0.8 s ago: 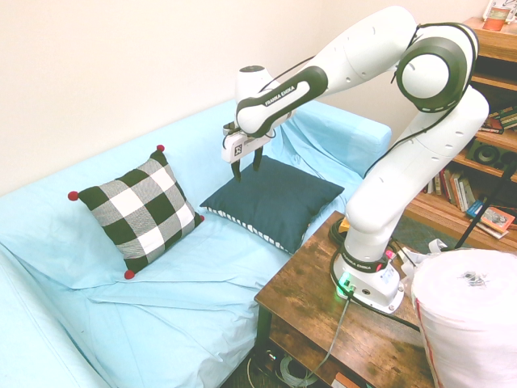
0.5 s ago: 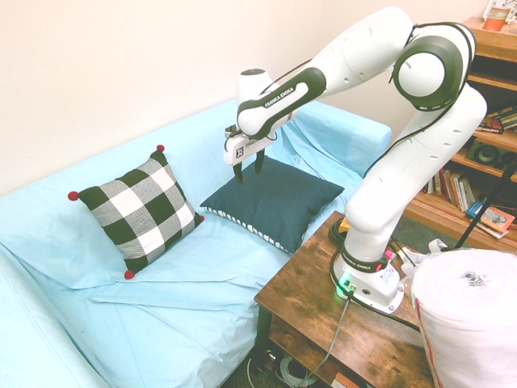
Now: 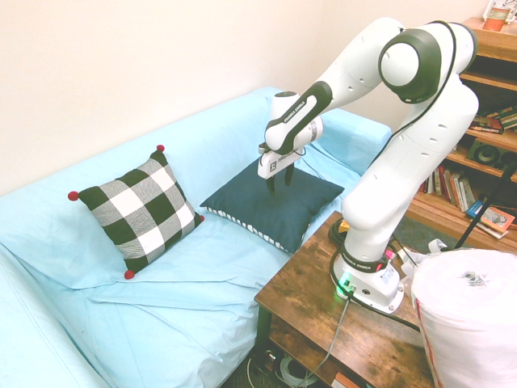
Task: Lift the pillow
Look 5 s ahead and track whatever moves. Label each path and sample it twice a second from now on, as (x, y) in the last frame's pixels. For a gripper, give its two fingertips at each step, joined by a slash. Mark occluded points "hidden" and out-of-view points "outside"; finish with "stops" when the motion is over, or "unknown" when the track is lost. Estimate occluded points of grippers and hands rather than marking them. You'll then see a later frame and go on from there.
navy and white striped pillow: (273, 202) (273, 202) (273, 202) (273, 202) (273, 202) (270, 198) (263, 186) (247, 168) (231, 158) (226, 155) (224, 153)
robot gripper: (272, 195)/(288, 185) (293, 210)/(307, 199) (310, 224)/(323, 214) (311, 234)/(324, 223) (312, 227)/(325, 216) (303, 213)/(314, 204) (292, 180)/(299, 175) (266, 149)/(273, 145) (240, 128)/(246, 125) (226, 118)/(236, 113) (216, 109)/(230, 103)

